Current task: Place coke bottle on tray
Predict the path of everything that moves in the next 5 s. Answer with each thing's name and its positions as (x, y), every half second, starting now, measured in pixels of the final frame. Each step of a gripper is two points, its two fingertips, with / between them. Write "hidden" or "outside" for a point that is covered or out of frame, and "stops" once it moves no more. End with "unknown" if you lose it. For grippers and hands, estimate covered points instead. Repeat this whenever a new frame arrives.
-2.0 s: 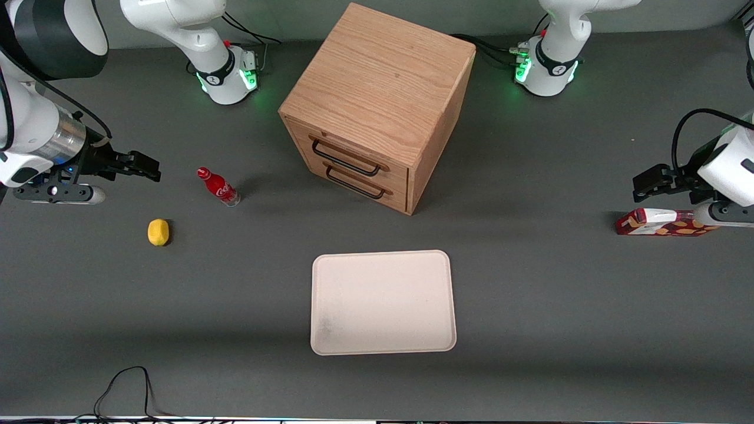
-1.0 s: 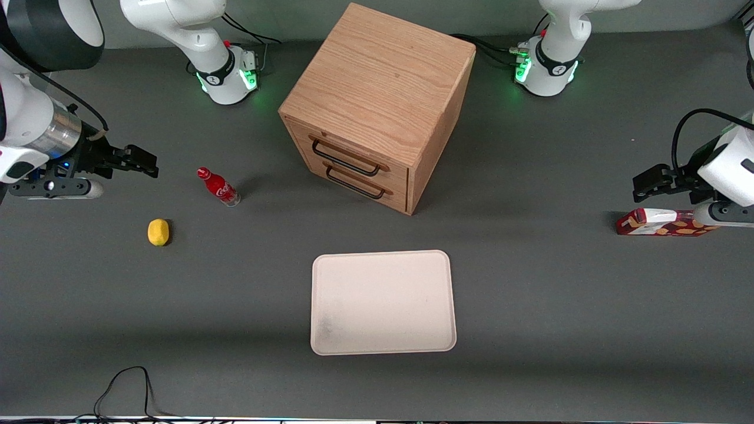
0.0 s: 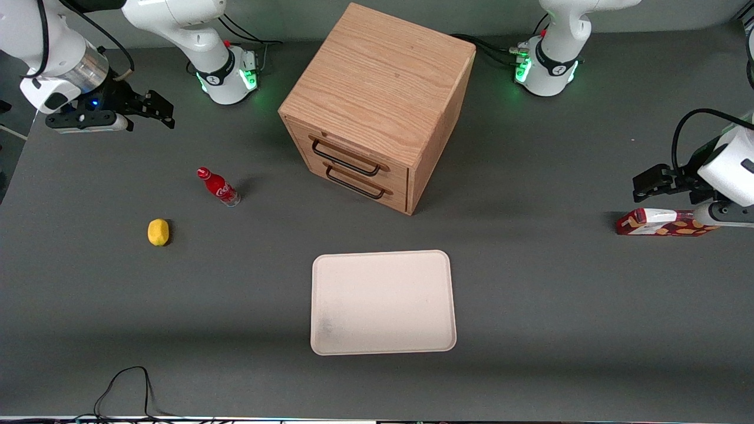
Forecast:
red coke bottle: (219, 187) (219, 187) (219, 187) (219, 187) (219, 187) (219, 187) (220, 188) (219, 188) (200, 187) (165, 190) (176, 229)
gripper: (134, 128)/(172, 126) (158, 154)/(193, 151) (182, 173)/(215, 170) (189, 177)/(221, 174) (192, 178)/(223, 175) (194, 179)/(224, 175) (205, 179)/(216, 178) (204, 180)/(215, 179) (181, 176)/(192, 175) (135, 181)/(149, 180) (141, 225)/(156, 224)

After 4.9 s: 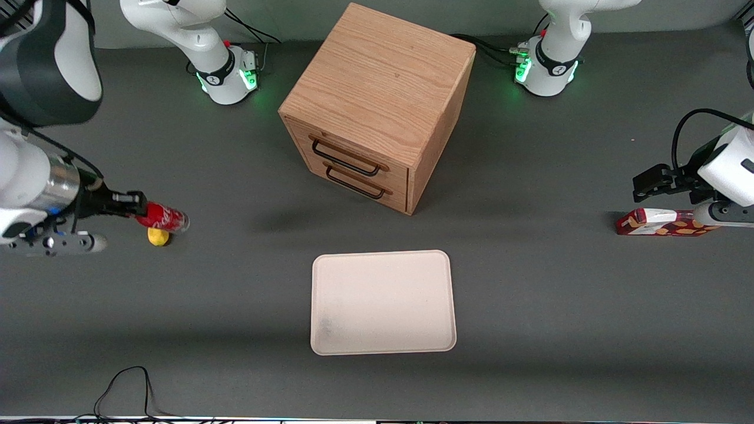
red coke bottle: (161, 218) (241, 277) (288, 309) (304, 318) (317, 324) (323, 326) stops
gripper: (132, 214)/(147, 213) (217, 272)/(231, 273) (270, 303)/(283, 305) (291, 312)/(303, 314) (302, 315)/(314, 317) (307, 315)/(319, 317) (300, 312)/(334, 317) (293, 307)/(329, 313) (265, 290)/(303, 297) (184, 251)/(222, 253) (117, 208)/(154, 211)

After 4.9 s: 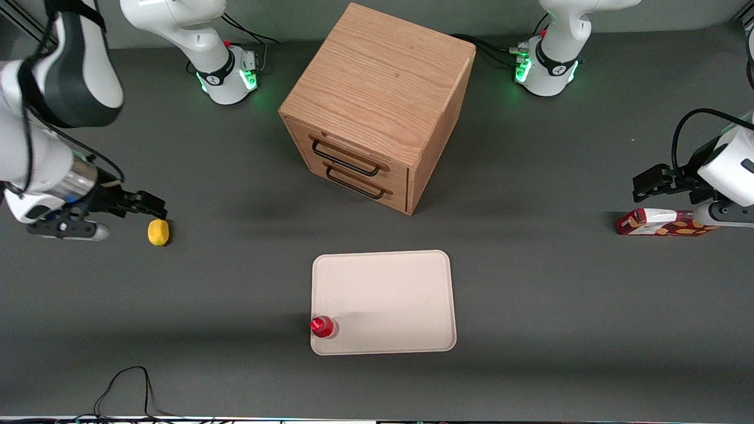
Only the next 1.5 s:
gripper: (126, 214)/(164, 216) (112, 206)/(150, 208) (108, 189)/(148, 190) (100, 178)/(143, 179)

